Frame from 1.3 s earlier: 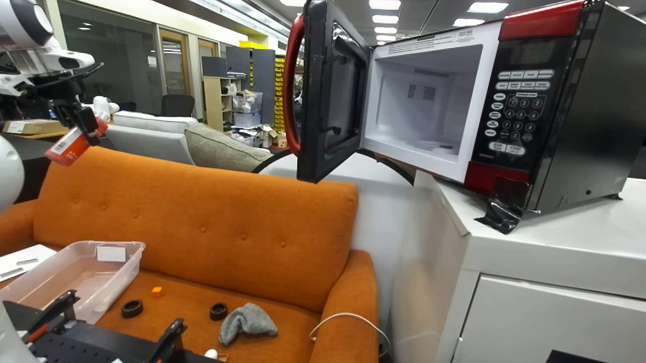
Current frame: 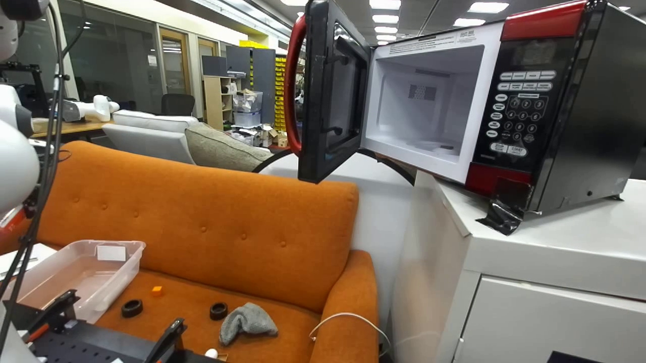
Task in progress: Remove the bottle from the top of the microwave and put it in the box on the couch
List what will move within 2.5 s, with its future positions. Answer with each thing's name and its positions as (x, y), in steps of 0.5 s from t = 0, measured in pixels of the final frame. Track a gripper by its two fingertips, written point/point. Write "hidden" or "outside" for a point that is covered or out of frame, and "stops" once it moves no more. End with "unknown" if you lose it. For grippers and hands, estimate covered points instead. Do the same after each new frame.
orange bottle: (7, 224) (27, 235) (36, 243) (82, 282) (88, 282) (92, 283)
gripper: (31, 215)/(12, 214) (48, 234)/(30, 235) (57, 242)/(39, 244) (71, 239)/(47, 244) (74, 220)/(44, 224) (75, 174)/(48, 175)

